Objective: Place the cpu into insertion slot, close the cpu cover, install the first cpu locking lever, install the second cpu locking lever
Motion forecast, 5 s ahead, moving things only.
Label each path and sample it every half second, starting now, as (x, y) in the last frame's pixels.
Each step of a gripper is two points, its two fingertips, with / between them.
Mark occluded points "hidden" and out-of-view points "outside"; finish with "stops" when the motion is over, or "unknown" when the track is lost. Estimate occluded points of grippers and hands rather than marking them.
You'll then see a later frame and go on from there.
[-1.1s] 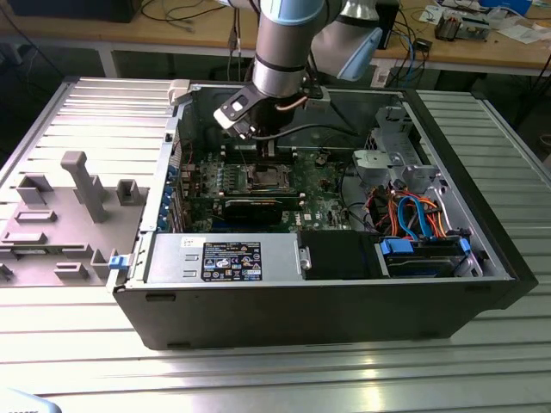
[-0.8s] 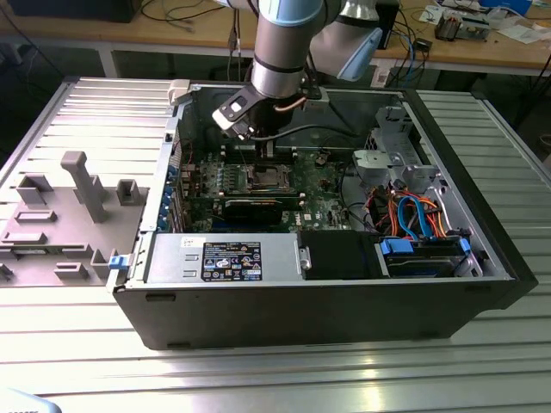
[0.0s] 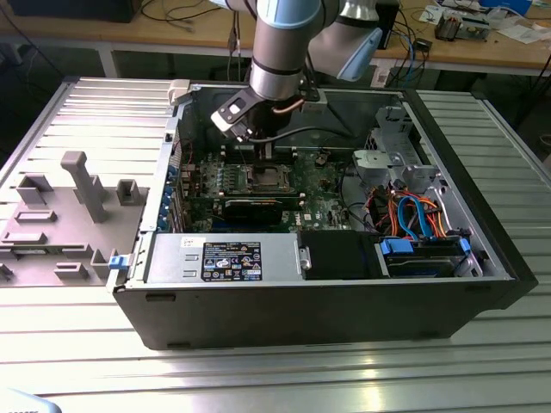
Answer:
gripper: (258, 173)/(258, 173) (257, 175)/(257, 175) (257, 176)/(257, 176) (264, 176)/(264, 176) (268, 174)/(268, 173) (269, 166)/(269, 166) (269, 163)/(269, 163) (269, 160)/(269, 160) (270, 156)/(270, 156) (270, 151)/(270, 151) (270, 149)/(270, 149)

